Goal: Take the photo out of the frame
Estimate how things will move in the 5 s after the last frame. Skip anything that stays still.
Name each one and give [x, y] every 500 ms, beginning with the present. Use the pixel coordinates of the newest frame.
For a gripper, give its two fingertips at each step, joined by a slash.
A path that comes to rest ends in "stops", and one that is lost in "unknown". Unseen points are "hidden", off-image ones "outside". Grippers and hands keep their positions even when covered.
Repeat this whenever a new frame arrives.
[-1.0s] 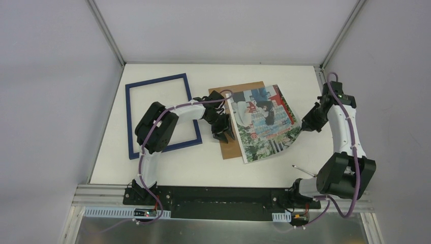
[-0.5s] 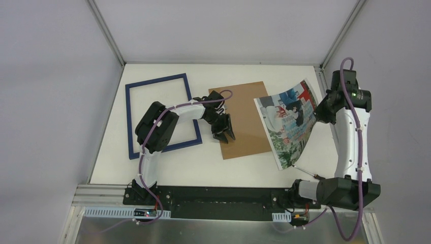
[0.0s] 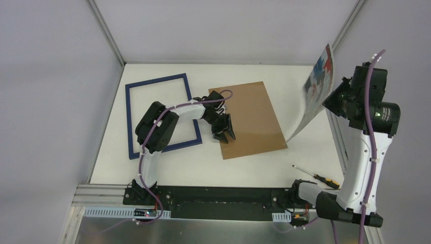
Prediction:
colorful printed photo: [315, 91] [296, 113] [267, 101] [235, 73] [238, 84] [237, 113] [238, 118] [244, 120] stops
robot's left gripper: [226, 142]/[234, 140] [224, 140]/[233, 136] [201, 118]/[212, 114] [188, 114]/[200, 111] [185, 112]/[197, 108] [185, 112]/[198, 108] [185, 112]/[198, 108] [187, 113]/[199, 109] [187, 114]/[200, 110] [188, 114]/[200, 110] [175, 116]/[189, 112]
robot's right gripper: [326, 103]/[326, 103] [303, 89]/[303, 89] [269, 67]/[269, 67] [250, 39]/[250, 39] [264, 87]/[264, 87] [269, 118]/[269, 118] [274, 129]/[274, 129] [280, 136]/[280, 136] [281, 134]/[287, 140] [269, 128]/[285, 136] [266, 121]/[283, 132]

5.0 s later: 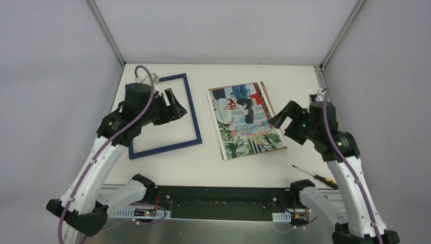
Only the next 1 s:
robot's left gripper: [172, 114]/[186, 110] [133, 116]/[152, 109] [123, 119]/[143, 111]
robot's right gripper: [269, 121]/[285, 132] [295, 137]/[311, 152] [304, 141]/[320, 156]

